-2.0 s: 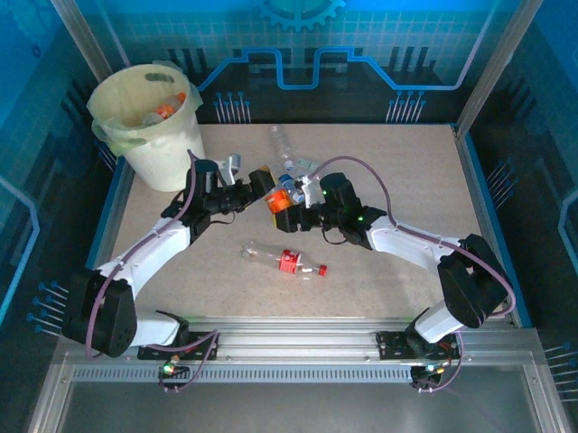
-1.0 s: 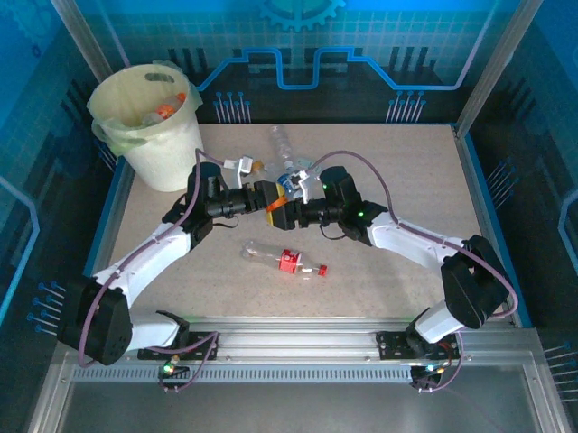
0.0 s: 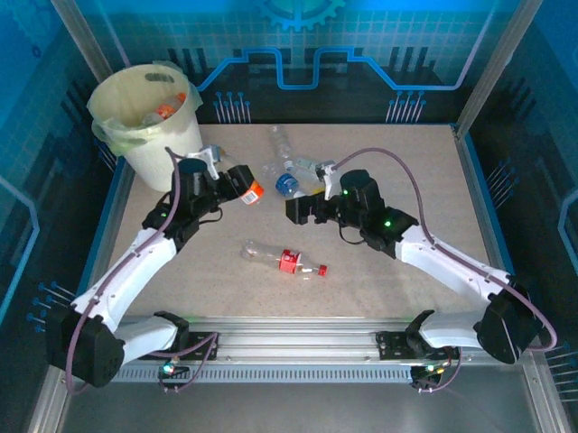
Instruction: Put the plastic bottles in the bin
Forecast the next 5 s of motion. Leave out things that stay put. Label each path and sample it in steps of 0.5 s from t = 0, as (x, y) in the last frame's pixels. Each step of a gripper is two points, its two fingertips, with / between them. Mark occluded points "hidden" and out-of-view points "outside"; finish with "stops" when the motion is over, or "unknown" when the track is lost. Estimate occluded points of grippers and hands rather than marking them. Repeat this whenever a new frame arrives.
orange-label plastic bottle: (241, 179) (197, 140) (152, 100) (133, 93) (131, 107) (130, 121) hidden hidden (127, 127) stops
red-label cola bottle: (282, 259) (282, 259) (282, 259) (282, 259) (282, 259) (282, 259) (282, 259) (282, 259) (281, 260) (278, 259) (275, 222)
robot's left gripper: (235, 177)/(249, 171) (172, 140)/(189, 131) (132, 98)/(150, 87) (106, 88)/(122, 76) (90, 100)/(110, 86) (90, 100)/(117, 79) (123, 97)/(151, 75) (136, 128)/(164, 108) (150, 161)/(176, 142) (167, 185)/(191, 166) (204, 208)/(223, 190)
robot's right gripper: (287, 202)/(313, 193) (287, 212)/(313, 196) (286, 216)/(313, 197) (290, 217)/(318, 198) (295, 216)/(324, 199) (295, 216)/(325, 198) (291, 254)/(312, 228) (301, 280)/(316, 252) (309, 286)/(319, 259) (306, 274)/(311, 260) (299, 250)/(307, 241)

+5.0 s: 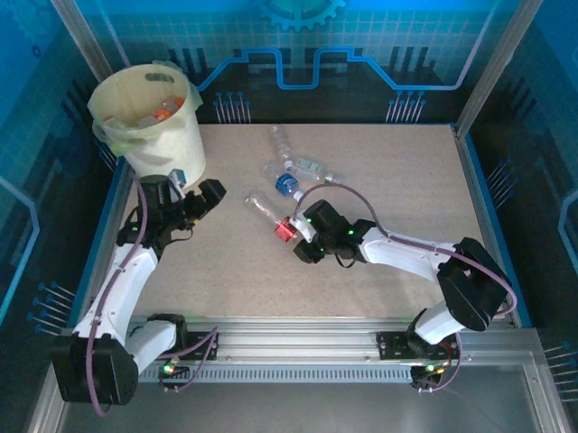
red-label cola bottle: (275, 222) (266, 211) (247, 209) (248, 210) (248, 208) (245, 205) (236, 188) (221, 159) (187, 101) (146, 63) (154, 78)
robot's left gripper: (204, 207)/(223, 189) (232, 206)/(248, 190) (243, 200)/(258, 189) (245, 198)/(256, 191) (247, 192)/(256, 186) (242, 191)/(251, 184) (229, 176)/(239, 169) (207, 142)/(218, 135) (163, 82)/(176, 73) (119, 50)/(131, 38) (113, 64)/(126, 53)
robot's right gripper: (299, 250)/(307, 241) (277, 246)/(285, 241) (262, 243)/(269, 239) (261, 245)/(268, 242) (259, 240)/(272, 235) (272, 224)/(296, 212) (297, 212)/(328, 204) (310, 216)/(343, 210) (318, 213)/(351, 208) (321, 211)/(355, 206) (324, 210)/(358, 207)

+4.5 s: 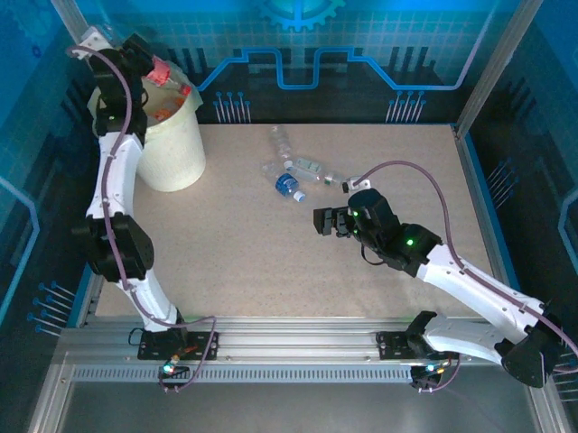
red-label cola bottle: (146, 63) (154, 78) (161, 93) (168, 103) stops
robot's left gripper: (120, 50)/(132, 38) (113, 64)/(125, 52) (130, 68)/(147, 60) (158, 95)/(177, 89) (156, 84)/(185, 74) (144, 86)/(171, 69) (152, 143)/(174, 123) (163, 178)/(183, 157) (169, 186)/(186, 163) (177, 186)/(195, 164) (193, 181)/(213, 162)
robot's right gripper: (321, 211)/(355, 206) (324, 210)/(358, 207) (328, 209)/(362, 207) (327, 212)/(361, 209) (327, 212)/(361, 210) (332, 201)/(365, 202) (326, 195)/(356, 183) (334, 188)/(351, 170) (332, 189)/(341, 172) (332, 186)/(336, 177) (335, 193)/(340, 184)

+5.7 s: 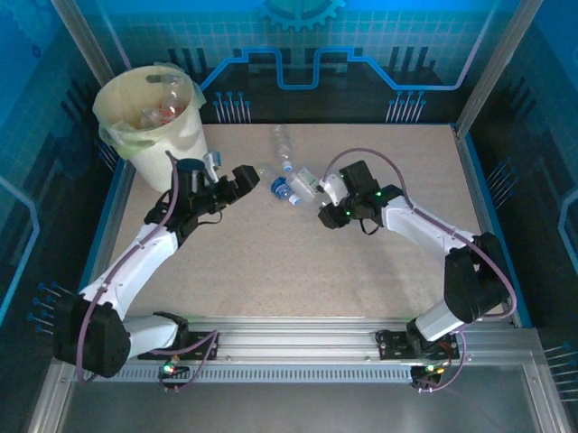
pale green-label plastic bottle: (309, 189) (292, 198) (283, 200) (280, 198) (259, 188) (235, 175) (198, 140) (148, 95) (130, 82) (135, 87) (141, 101)
robot's left gripper: (237, 190)/(257, 175) (266, 204)/(288, 191) (274, 196)/(289, 188) (275, 193)/(287, 185) (269, 187)/(281, 180) (235, 170)/(249, 163) (177, 125)/(195, 118) (125, 80)/(145, 72) (100, 76)/(112, 60) (117, 89)/(123, 65) (123, 100)/(131, 68)
robot's right gripper: (323, 216)/(332, 209) (303, 225)/(311, 218) (290, 227)/(298, 221) (285, 226)/(305, 207) (308, 206)/(336, 186) (333, 185)/(366, 175) (350, 184)/(380, 183) (350, 181)/(379, 180) stops

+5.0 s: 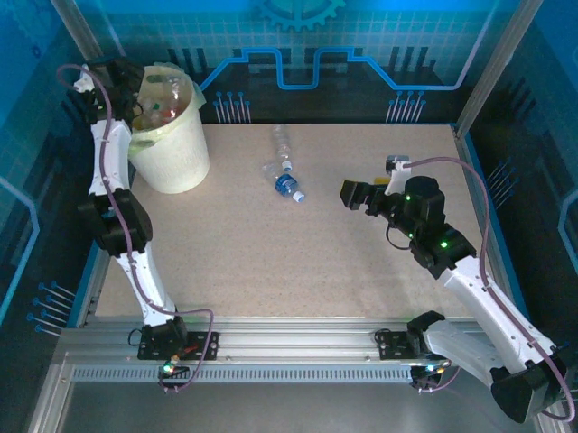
pale green-label plastic bottle: (141, 101) (140, 116) hidden (140, 119) (140, 119) (140, 119) (140, 119) (140, 119) (140, 119) (140, 119) hidden
blue-label plastic bottle: (283, 181) (283, 181) (283, 181) (283, 181) (283, 181) (283, 182) (280, 188) (258, 183) (219, 155) (178, 125) (141, 98)
robot's left gripper: (122, 100)/(131, 68) (113, 85)/(130, 52) (150, 102)/(182, 81) (231, 152)/(259, 138) (264, 187)/(286, 170) (273, 188)/(291, 178) (272, 197)/(287, 190) (266, 179)/(282, 174) (224, 141)/(240, 137) (168, 124)/(188, 117) (126, 96)/(146, 88)
robot's right gripper: (346, 181)/(375, 181) (346, 181)/(375, 182) (341, 181)/(370, 184) (332, 184)/(359, 185) (333, 185)/(360, 186) (337, 189)/(366, 190) (336, 191)/(364, 190) (336, 186)/(364, 185) (325, 184)/(350, 180) (311, 187)/(336, 181) (307, 181)/(333, 175)

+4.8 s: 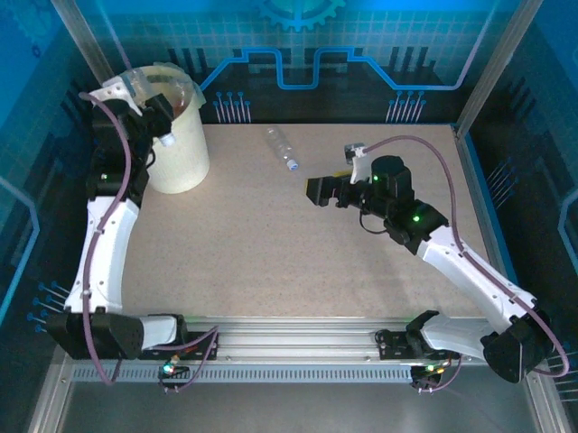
blue-label plastic bottle: (151, 106) (126, 85) (141, 89) (156, 93) (171, 97) stops
robot's left gripper: (138, 107)/(158, 99) (111, 84)/(132, 77) (120, 84)/(137, 74) (127, 91)/(139, 73) (127, 94)/(138, 68) (134, 96)/(149, 68) (153, 113)/(176, 89) (195, 176)/(220, 159) (177, 192)/(202, 173) (174, 195)/(200, 176) (176, 198)/(201, 179)
robot's right gripper: (308, 181)/(334, 176) (308, 182)/(335, 177) (310, 180)/(338, 176) (311, 180)/(340, 176) (313, 179)/(342, 176) (315, 179)/(345, 176) (307, 188)/(337, 182) (300, 175)/(328, 168) (292, 174)/(316, 165) (291, 174)/(311, 165) (287, 166)/(302, 159)

